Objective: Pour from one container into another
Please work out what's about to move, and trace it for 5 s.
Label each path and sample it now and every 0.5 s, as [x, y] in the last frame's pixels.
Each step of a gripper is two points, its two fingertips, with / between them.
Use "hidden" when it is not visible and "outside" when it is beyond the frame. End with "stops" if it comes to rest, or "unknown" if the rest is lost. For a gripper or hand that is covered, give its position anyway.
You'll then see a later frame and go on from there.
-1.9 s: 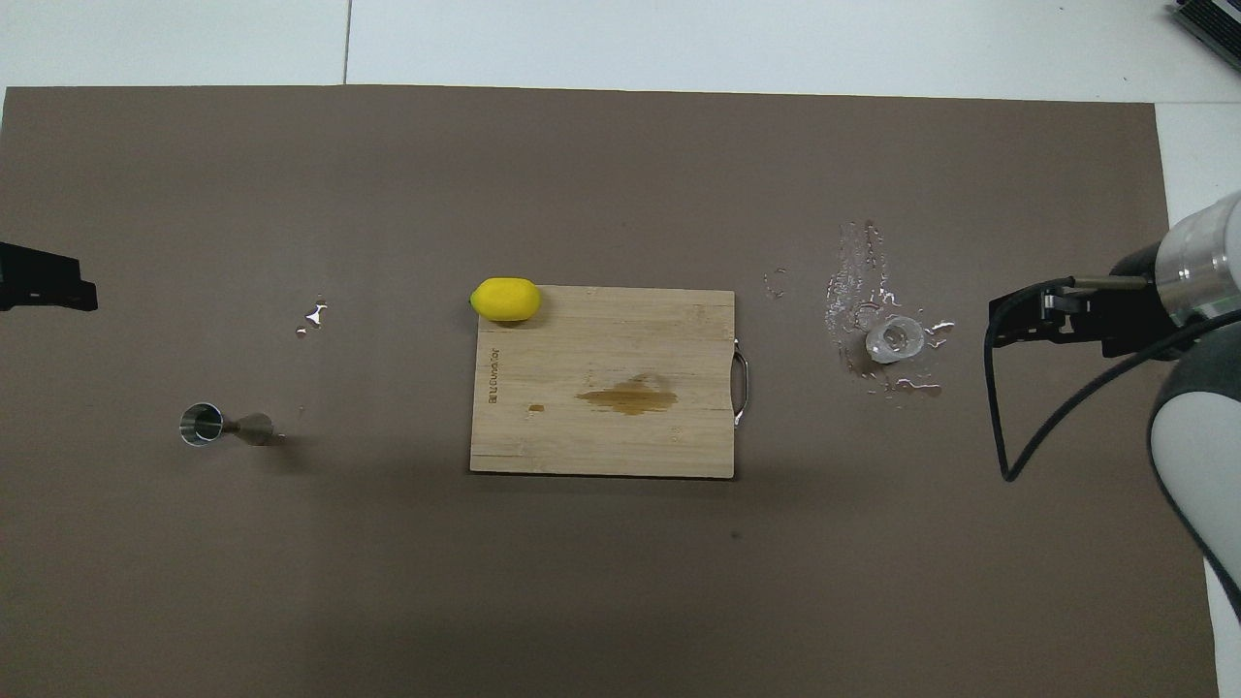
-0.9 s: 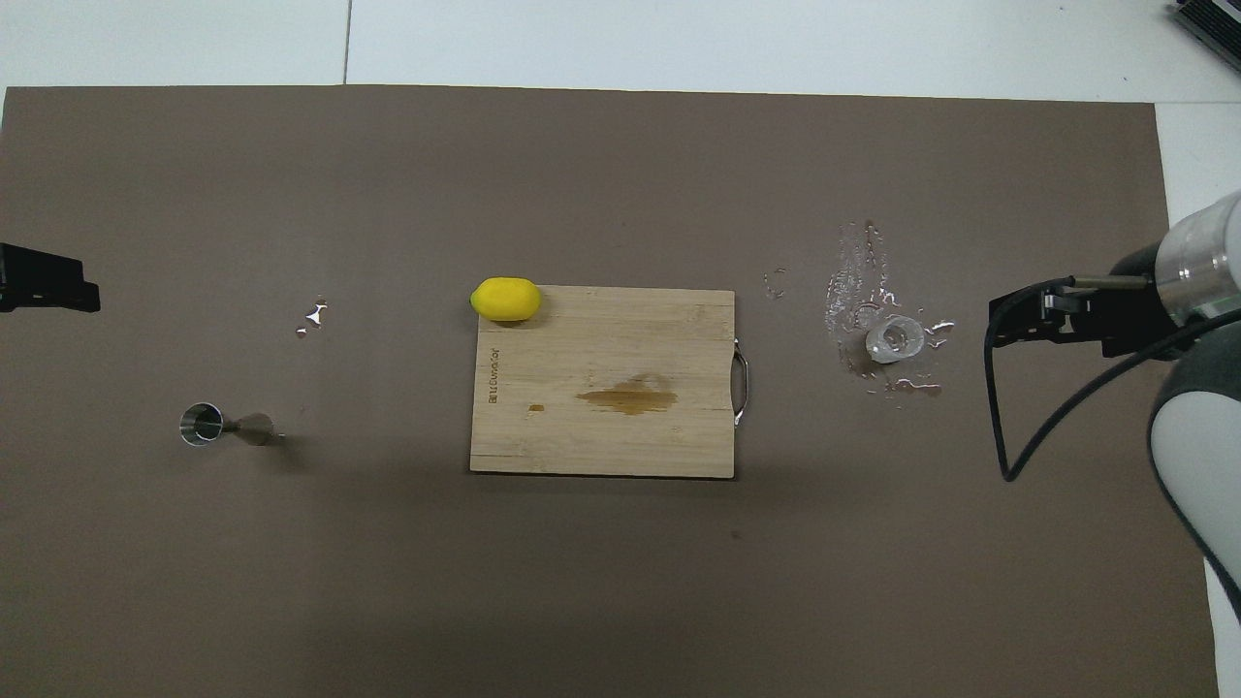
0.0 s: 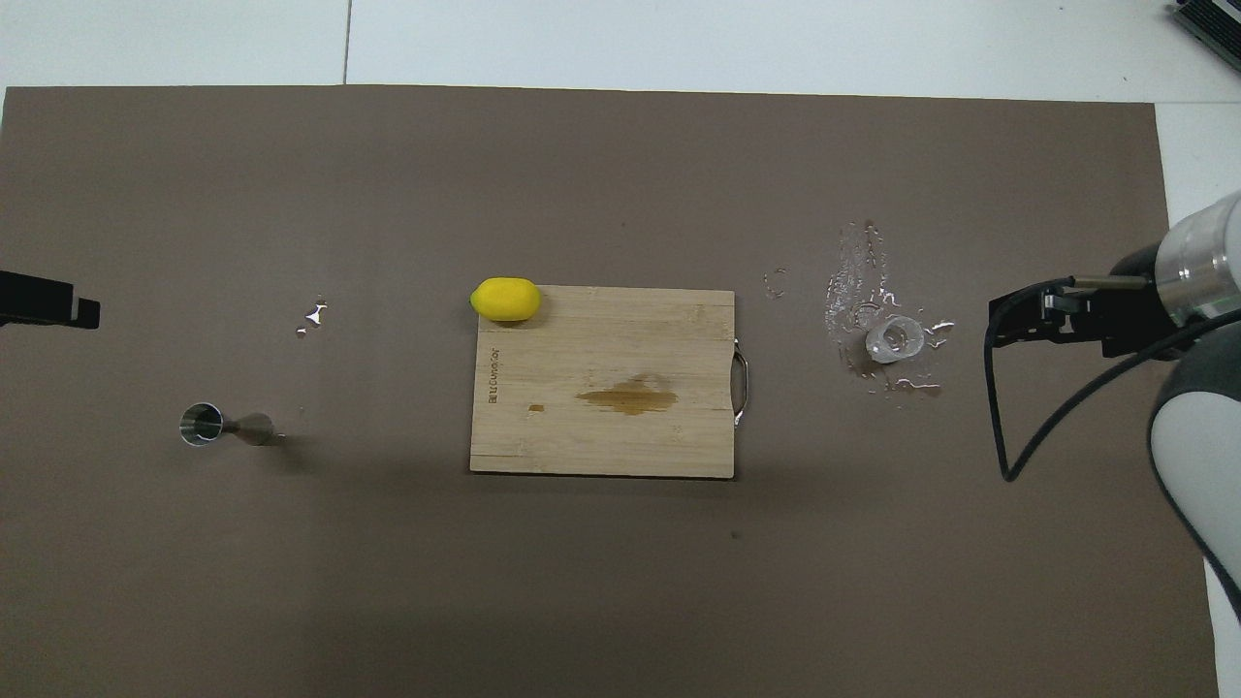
metal jigger: [225, 425] [225, 425] [225, 425] [225, 425] [225, 425] [225, 425] [225, 425] [225, 425] [225, 424] [225, 423] [321, 396]
robot's left gripper: [83, 315]/outside [97, 349]/[58, 309] [126, 374]/[121, 307] [138, 436]/[151, 358] [195, 460]/[197, 383] [201, 467]/[200, 389] [198, 478]/[194, 403] [209, 467]/[204, 408] [211, 446]/[206, 407] [225, 439]/[221, 400] [314, 410]/[315, 370]

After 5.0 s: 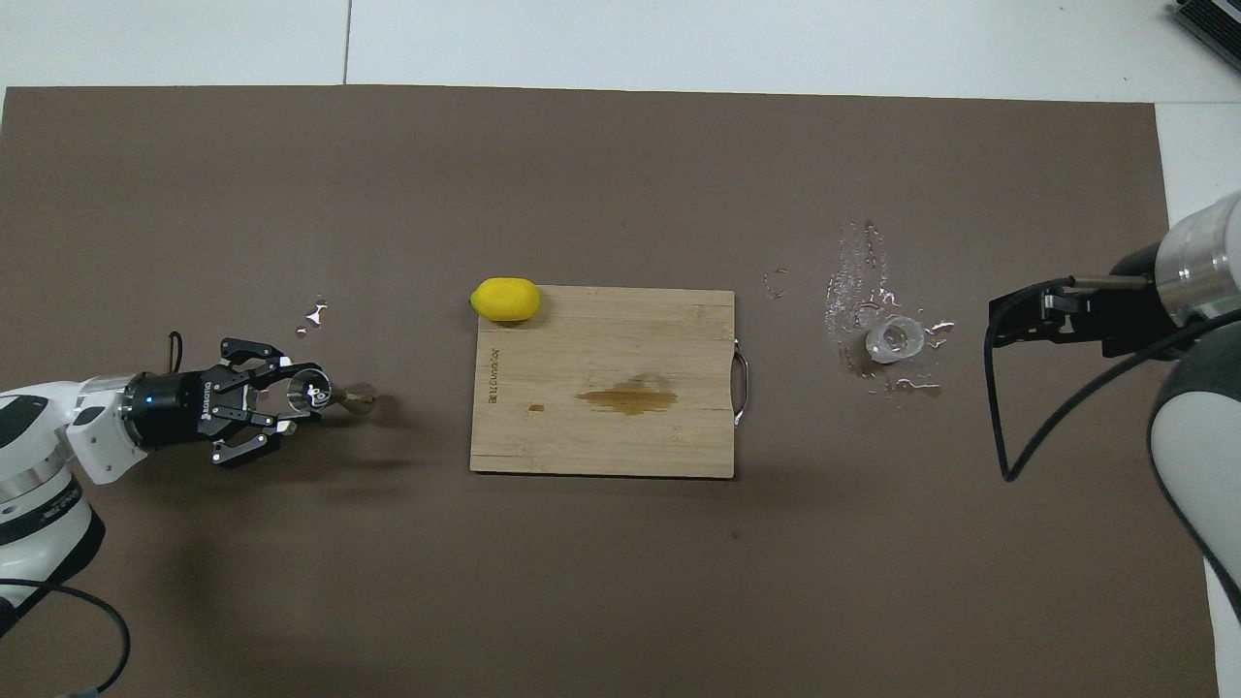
metal jigger: [328, 394] [396, 392] [568, 386] [634, 368] stops
robot's left gripper: [320, 409]/[321, 368] [427, 406]/[426, 363] [570, 401]/[563, 360] [655, 381]/[640, 343] [653, 376]/[638, 339] [655, 384]/[639, 346] [603, 388]/[574, 321] [467, 393]/[445, 321] [260, 415]/[256, 337] [39, 399]/[42, 309] outside
robot's right gripper: [1104, 343]/[998, 334] [1104, 343]/[998, 334] [1104, 343]/[998, 334] [1094, 344]/[989, 333] [1082, 336]/[982, 307] [1033, 328]/[962, 265] [980, 332]/[939, 264] [968, 344]/[940, 276] [958, 361]/[938, 296] [926, 373]/[909, 308] [905, 373]/[892, 310]

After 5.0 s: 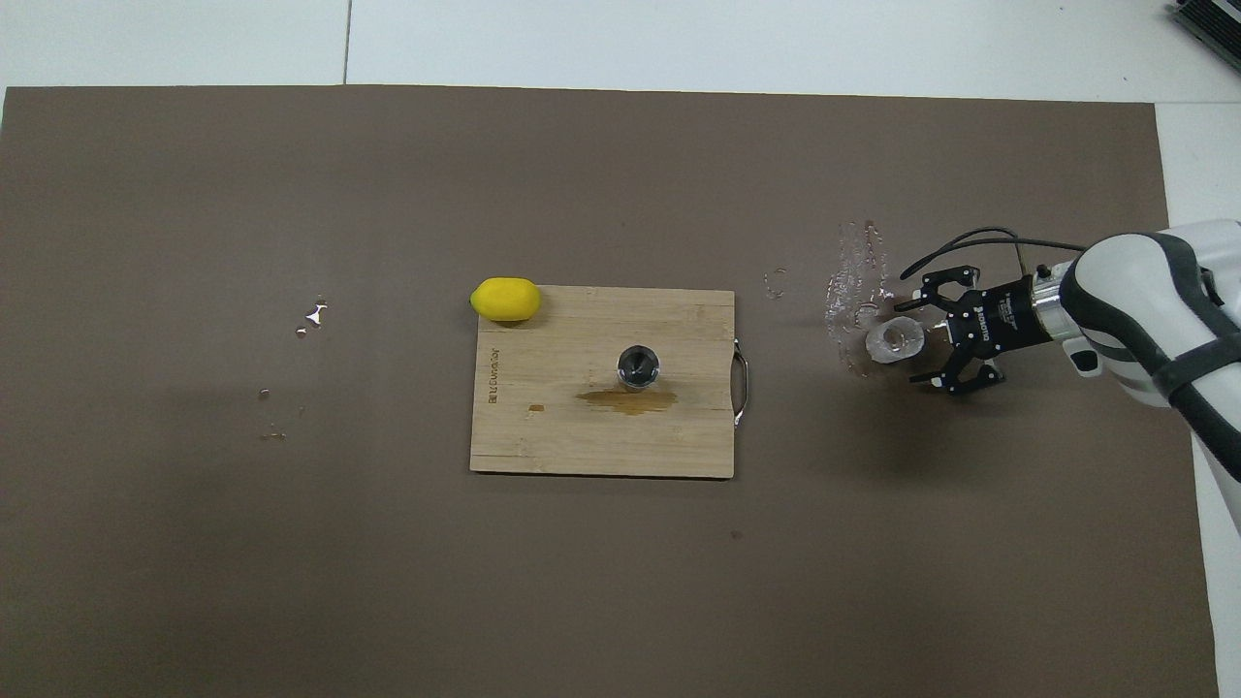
small clear glass: [894, 341] [893, 339] [869, 335] [810, 329] [764, 330] [714, 341] [672, 365] hidden hidden hidden hidden
robot's left gripper: outside [66, 329]/[21, 238] [84, 346]/[1, 289] [62, 345]/outside [65, 347]/outside [70, 349]/outside [66, 360]/outside [69, 371]/outside [69, 371]/outside [71, 372]/outside [74, 359]/outside
robot's right gripper: [906, 373]/[893, 309] [888, 355]/[882, 319] [883, 348]/[878, 312] [810, 342]/[806, 304] [753, 354]/[750, 315] [712, 365]/[708, 325] [687, 383]/[678, 342] [686, 374]/[671, 334] [683, 368]/[663, 330] stops

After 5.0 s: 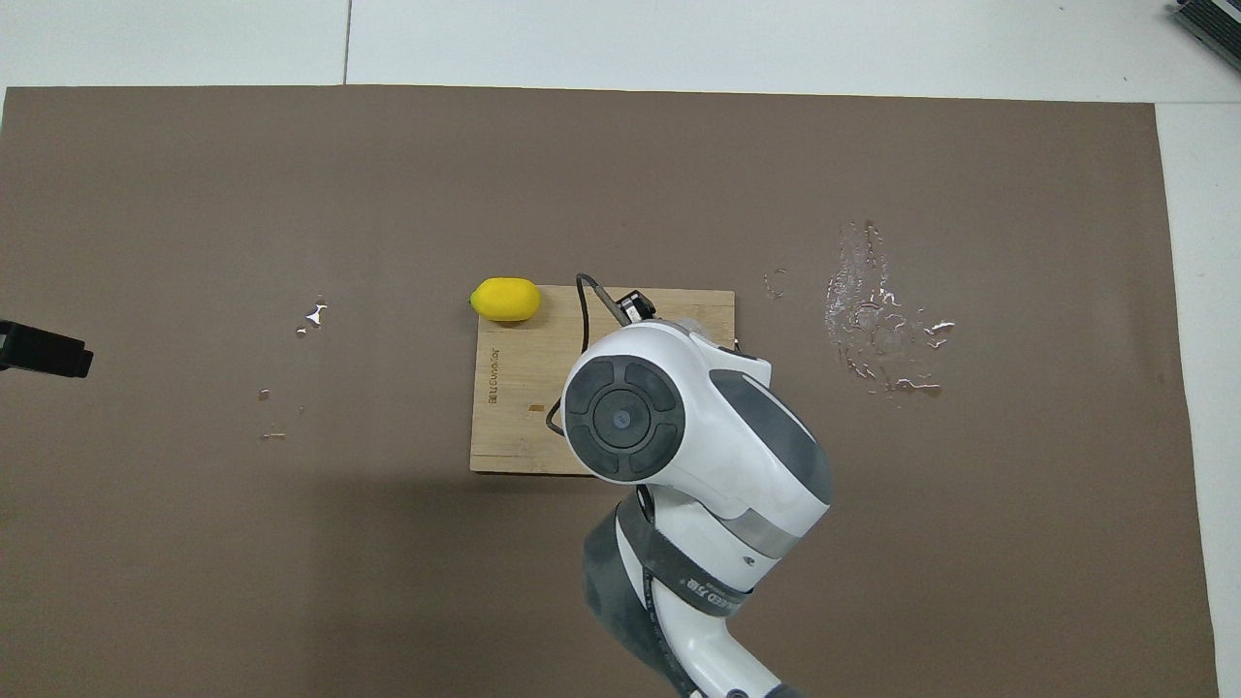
small clear glass: hidden hidden [714, 341] [836, 340] [875, 350] [895, 357] stops
robot's left gripper: [73, 358]/outside [89, 339]/outside [95, 333]/outside [106, 334]/outside [121, 330]/[17, 310] stops
robot's right gripper: [683, 368]/[661, 331] [686, 374]/[670, 335] [735, 361]/[722, 322] [836, 360]/[823, 324] [883, 372]/[872, 337] [900, 379]/[889, 340] [948, 382]/[935, 315] [971, 365]/[953, 291] [925, 389]/[866, 334] [952, 339]/[864, 322] [1076, 310]/[969, 299]

